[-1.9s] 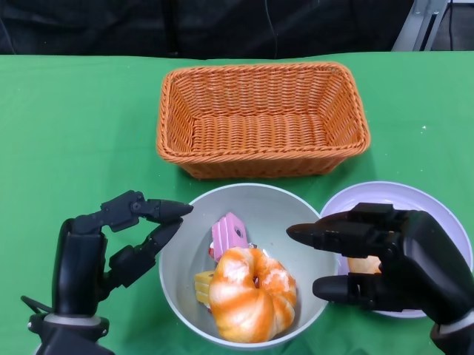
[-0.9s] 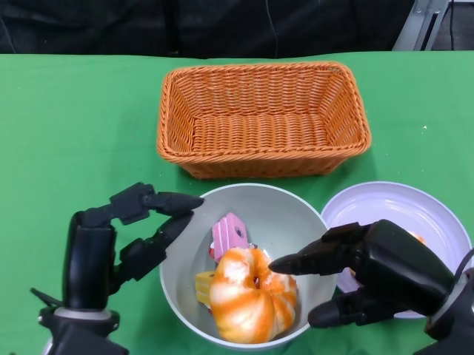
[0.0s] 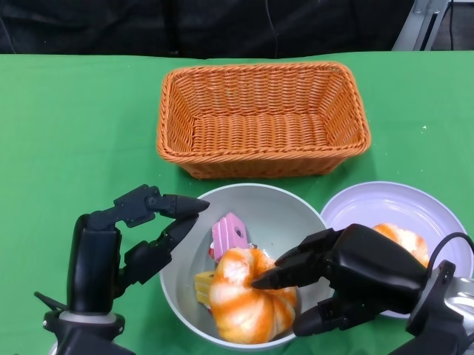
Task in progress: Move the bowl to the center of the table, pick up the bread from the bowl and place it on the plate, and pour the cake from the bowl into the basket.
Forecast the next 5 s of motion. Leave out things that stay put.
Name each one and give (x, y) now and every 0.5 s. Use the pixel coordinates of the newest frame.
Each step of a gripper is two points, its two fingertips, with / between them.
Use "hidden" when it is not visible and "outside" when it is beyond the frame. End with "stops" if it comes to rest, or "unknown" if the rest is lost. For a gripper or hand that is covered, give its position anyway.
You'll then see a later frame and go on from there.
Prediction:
orange striped croissant: (251, 296) (251, 296) (248, 296) (245, 293) (243, 288) (238, 285) (232, 283) (225, 281) (218, 281) (212, 281) (211, 281)
salmon pink striped cake slice: hidden hidden hidden (270, 296) (269, 296) (269, 297) (268, 297) (266, 298) (262, 298) (257, 296) (256, 294)
right gripper: (293, 328)/(251, 284) (288, 323)/(246, 280) (284, 322)/(239, 281) (279, 317)/(233, 275) (275, 315)/(229, 269) (271, 318)/(223, 267) (267, 321)/(218, 264) (261, 323)/(210, 263) (254, 325)/(204, 264) (247, 326)/(197, 264) (243, 326)/(196, 264)

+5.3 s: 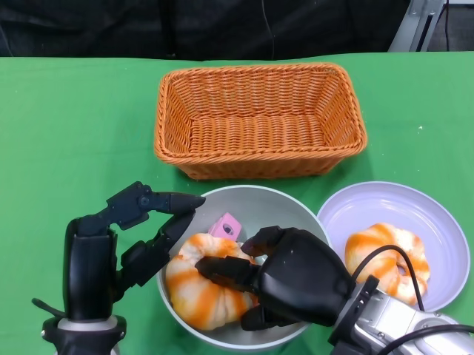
orange striped croissant: (210, 282) (207, 288) (207, 288) (210, 288) (211, 280) (212, 272) (221, 261) (232, 250) (243, 238) (279, 214) (322, 187)
magenta cake slice: (223, 236) (217, 237) (216, 238) (217, 240) (217, 238) (218, 237) hidden hidden hidden hidden (221, 247)
left gripper: (195, 212)/(206, 200) (196, 212)/(207, 200) (196, 213)/(207, 200) (195, 213)/(206, 200) (192, 212)/(203, 200) (190, 212)/(201, 200) (187, 211)/(197, 200) (183, 211)/(193, 199) (179, 210)/(190, 198) (176, 211)/(187, 199) (174, 211)/(184, 199)
right gripper: (241, 323)/(196, 265) (238, 321)/(193, 274) (236, 320)/(193, 274) (238, 319)/(197, 275) (243, 304)/(205, 270) (249, 289)/(213, 266) (258, 275)/(224, 256) (269, 262)/(237, 246) (280, 248)/(249, 235) (316, 231)/(286, 212) (359, 212)/(330, 186)

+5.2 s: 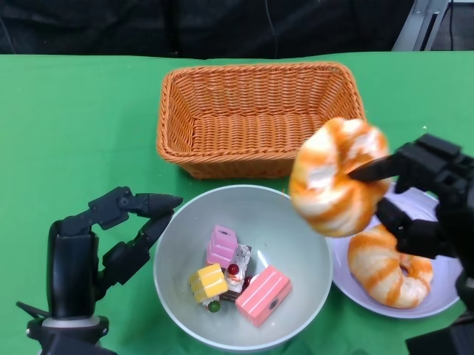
orange striped croissant: (339, 176) (389, 197) (411, 227) (412, 239) (412, 241) (409, 240) (406, 239) (403, 239) stops
orange striped croissant: (389, 265) (389, 265) (389, 265) (389, 265) (388, 266) (388, 267) (386, 269) (383, 270) (380, 269) stops
left gripper: (173, 212)/(183, 200) (169, 209)/(179, 197) (166, 210)/(176, 199) (166, 215)/(176, 204) (167, 218)/(177, 207) (167, 217)/(176, 206) (167, 217)/(176, 206) (166, 219)/(176, 207) (166, 220)/(176, 209) (164, 223)/(174, 212) (162, 226)/(172, 215)
right gripper: (376, 205)/(348, 175) (420, 229)/(398, 195) (438, 262)/(419, 225) (437, 274)/(420, 236) (434, 276)/(420, 236) (432, 274)/(418, 232) (428, 274)/(418, 229) (418, 277)/(415, 219) (404, 282)/(410, 203) (389, 269)/(393, 200) (374, 243)/(369, 205)

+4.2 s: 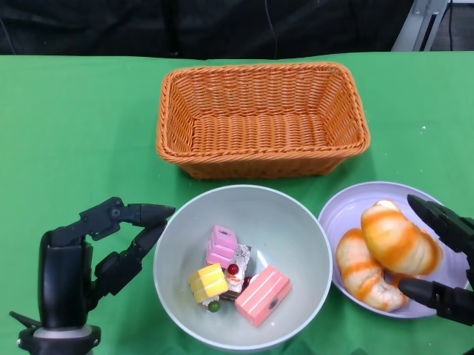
left gripper: (166, 221)/(176, 210) (163, 224)/(173, 213) (161, 228)/(171, 216) (155, 225)/(165, 213) (144, 222)/(155, 208) (150, 243)/(164, 206) (159, 277)/(180, 216) (159, 298)/(188, 227) (160, 312)/(196, 240) (167, 328)/(208, 264) (177, 330)/(216, 278)
right gripper: (398, 284)/(408, 197) (383, 259)/(383, 202) (368, 240)/(361, 216) (360, 245)/(354, 239) (359, 246)/(355, 242) (361, 238)/(358, 232) (361, 231)/(357, 223) (359, 229)/(357, 220) (359, 226)/(356, 217) (360, 219)/(357, 211) (359, 216)/(356, 209)

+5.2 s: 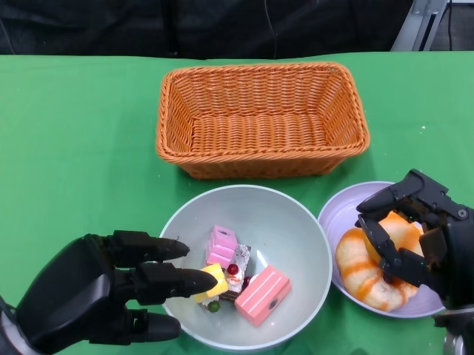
pale green bowl: (243, 268) (243, 268) (243, 268) (243, 268) (243, 268) (243, 267) (241, 266) (236, 268) (234, 261) (249, 258) (248, 253)
yellow cake slice: (209, 285) (209, 285) (209, 285) (209, 285) (209, 285) (210, 284) (210, 283) (207, 284) (209, 282) (217, 278) (218, 274)
salmon pink striped cake slice: (263, 296) (263, 296) (263, 296) (263, 296) (263, 296) (264, 294) (263, 294) (264, 294) (267, 283) (272, 284) (275, 278)
chocolate cake slice with cherry: (236, 273) (236, 273) (236, 273) (236, 273) (236, 273) (237, 272) (236, 270) (236, 269) (236, 265) (243, 264) (246, 261)
left gripper: (181, 328)/(218, 282) (177, 337)/(215, 297) (176, 344)/(214, 308) (180, 349)/(218, 316) (184, 348)/(218, 308) (193, 346)/(230, 306) (194, 348)/(230, 311) (190, 348)/(224, 310) (199, 346)/(229, 319) (210, 339)/(237, 321) (213, 333)/(233, 317)
right gripper: (359, 215)/(356, 209) (362, 212)/(360, 206) (364, 209)/(362, 202) (364, 208)/(362, 201) (363, 206)/(361, 200) (363, 208)/(361, 202) (363, 209)/(361, 202) (363, 210)/(361, 204) (364, 212)/(362, 205) (364, 216)/(362, 209) (363, 217)/(361, 210)

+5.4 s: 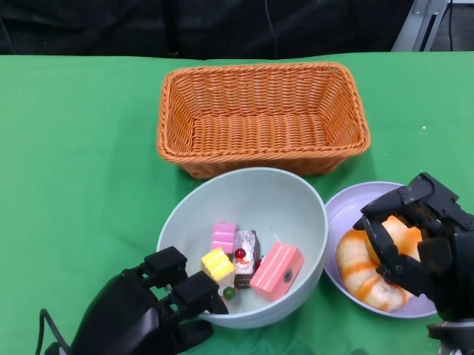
pale green bowl: (242, 248) (241, 224) (241, 203) (245, 182) (250, 163) (253, 153) (258, 133) (266, 105) (273, 87) (268, 83) (269, 83)
magenta cake slice: (224, 240) (221, 220) (219, 201) (215, 190) (211, 178) (212, 162) (214, 139) (221, 112) (227, 95) (223, 93) (224, 92)
yellow cake slice: (218, 271) (216, 252) (214, 236) (211, 221) (211, 204) (213, 189) (216, 166) (222, 138) (228, 122) (224, 119) (222, 120)
salmon pink striped cake slice: (277, 271) (278, 246) (280, 223) (273, 204) (268, 188) (278, 179) (286, 161) (293, 134) (299, 118) (294, 112) (293, 112)
chocolate cake slice with cherry: (246, 258) (248, 236) (250, 216) (251, 197) (251, 180) (252, 170) (255, 151) (262, 124) (267, 108) (261, 104) (261, 104)
left gripper: (213, 328)/(228, 314) (210, 309)/(221, 292) (208, 293)/(216, 273) (211, 273)/(211, 247) (213, 251)/(211, 222) (210, 235)/(216, 209) (211, 212)/(222, 188) (219, 185)/(230, 160) (228, 167)/(240, 141) (230, 158)/(243, 131) (233, 155)/(247, 129)
right gripper: (363, 217)/(361, 211) (361, 223)/(357, 215) (358, 227)/(353, 220) (344, 226)/(340, 218) (330, 224)/(327, 216) (326, 226)/(323, 219) (322, 229)/(319, 222) (318, 233)/(314, 226) (315, 235)/(311, 228) (315, 238)/(310, 231) (314, 240)/(310, 232)

